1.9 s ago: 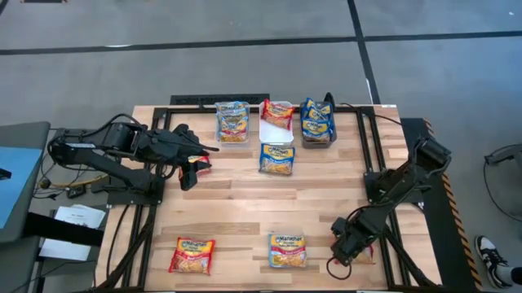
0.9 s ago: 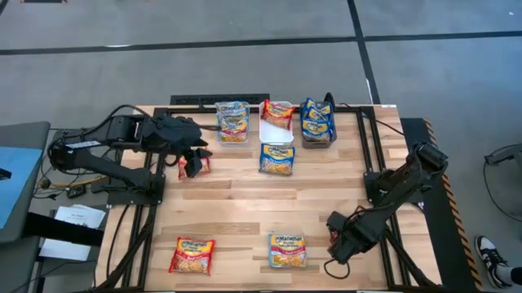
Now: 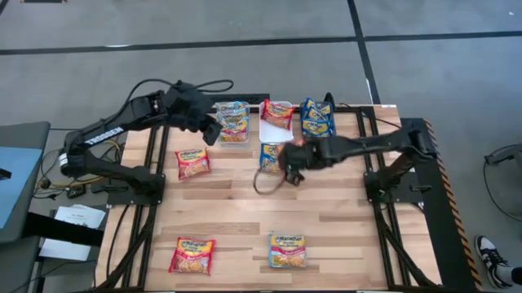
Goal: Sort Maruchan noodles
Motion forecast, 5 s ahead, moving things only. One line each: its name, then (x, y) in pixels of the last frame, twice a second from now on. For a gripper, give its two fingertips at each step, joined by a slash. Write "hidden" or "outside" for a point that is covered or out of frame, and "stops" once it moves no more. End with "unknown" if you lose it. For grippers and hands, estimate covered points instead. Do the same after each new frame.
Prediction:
red noodle packet: (290, 153) (282, 119) (280, 107) (278, 114) (278, 116) (278, 118) (278, 123) stops
robot's left gripper: (217, 120)/(222, 125) (219, 118)/(224, 124) (218, 117)/(223, 124) (215, 121)/(220, 128) (215, 121)/(220, 128) (213, 123)/(217, 130) (201, 124)/(206, 131) (186, 127)/(192, 133) (192, 143)/(197, 148) stops
robot's right gripper: (293, 158)/(293, 158) (281, 121)/(281, 121) (278, 109)/(278, 109) (278, 115)/(278, 115) (279, 119)/(280, 118) (275, 121)/(281, 115) (278, 121)/(284, 112) (297, 127)/(301, 119) (309, 143)/(313, 135) (317, 159)/(321, 152) (295, 166)/(297, 157)

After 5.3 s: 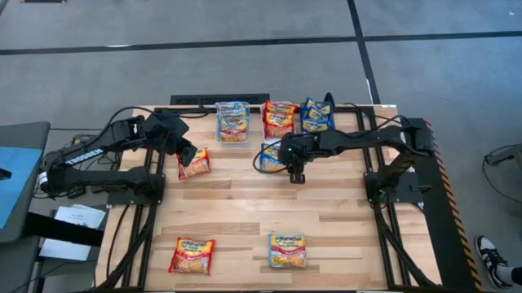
dark blue noodle packet: (277, 160) (275, 158) (274, 158) (278, 158) (287, 149) (311, 128) (316, 125) stops
robot's right gripper: (284, 169)/(284, 159) (280, 166)/(279, 157) (281, 165)/(281, 163) (283, 165)/(283, 165) (292, 154)/(292, 154) (315, 130)/(315, 130) (324, 124)/(324, 124) (321, 128)/(321, 127) (322, 125)/(323, 124) (322, 129)/(322, 124) (329, 130)/(331, 122)

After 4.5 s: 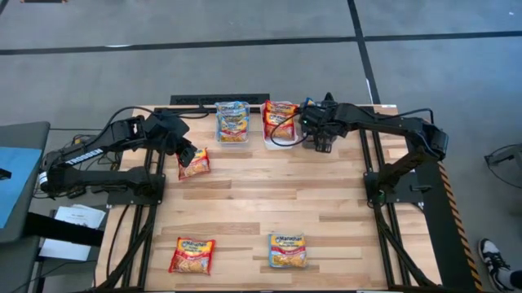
robot's right gripper: (322, 129)/(322, 124) (329, 130)/(331, 122) (329, 131)/(331, 121) (330, 130)/(333, 119) (324, 141)/(327, 133) (321, 142)/(324, 136) (320, 134)/(322, 130) (319, 140)/(322, 136) (321, 143)/(323, 139) (320, 133)/(323, 129) (321, 140)/(324, 136)

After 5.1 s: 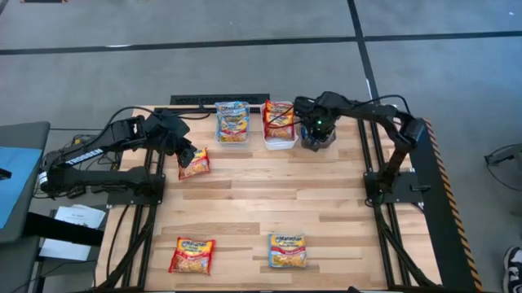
robot's left gripper: (192, 142)/(197, 148) (192, 142)/(197, 148) (192, 142)/(197, 148) (192, 142)/(197, 148) (191, 141)/(196, 147) (192, 135)/(197, 142) (192, 142)/(196, 149) (191, 163)/(194, 169) (192, 165)/(195, 171) (196, 163)/(200, 169) (197, 166)/(201, 171)
robot's right gripper: (322, 140)/(324, 136) (321, 138)/(324, 134) (321, 143)/(324, 139) (319, 141)/(322, 137) (320, 154)/(322, 149) (315, 160)/(317, 155) (312, 159)/(314, 154) (311, 158)/(313, 153) stops

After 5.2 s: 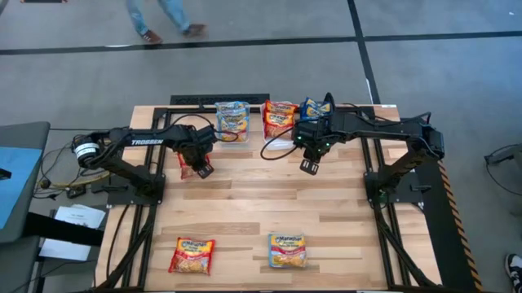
red noodle packet: (194, 162) (197, 165) (207, 166) (221, 157) (236, 149) (239, 146) stops
robot's left gripper: (198, 169)/(200, 171) (203, 171)/(203, 171) (211, 172)/(211, 172) (225, 166)/(225, 166) (234, 159)/(234, 159) (238, 153)/(238, 153) (237, 151)/(237, 151) stops
robot's right gripper: (308, 158)/(310, 153) (306, 157)/(308, 153) (291, 160)/(293, 156) (278, 150)/(280, 146) (264, 127)/(268, 124) (263, 102)/(266, 99) (265, 85)/(268, 82) (253, 115)/(257, 112) (246, 132)/(250, 129) (245, 140)/(249, 137) (247, 140)/(252, 137)

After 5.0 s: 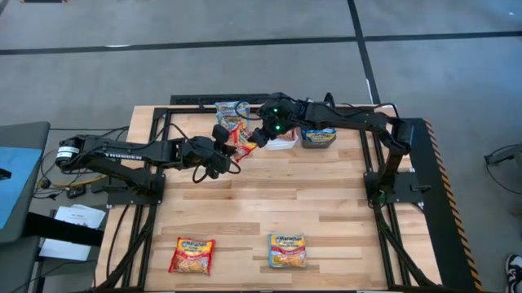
red noodle packet: (239, 142) (239, 143) (240, 145) (241, 146) (254, 139) (276, 124) (280, 127) (280, 129) stops
robot's left gripper: (237, 148)/(237, 148) (237, 148)/(237, 148) (235, 148)/(235, 149) (236, 147)/(235, 154) (235, 146)/(235, 153) (234, 146)/(236, 153) (235, 145)/(237, 152) (234, 142)/(236, 149) (234, 142)/(236, 149) (234, 142)/(236, 149) (225, 137)/(228, 144)
robot's right gripper: (247, 140)/(252, 137) (248, 146)/(249, 145) (248, 145)/(248, 145) (249, 143)/(249, 143) (257, 137)/(257, 137) (279, 117)/(279, 117) (287, 119)/(287, 119) (289, 120)/(289, 120) (284, 128)/(284, 128) (286, 131)/(286, 124) (292, 137)/(294, 126)

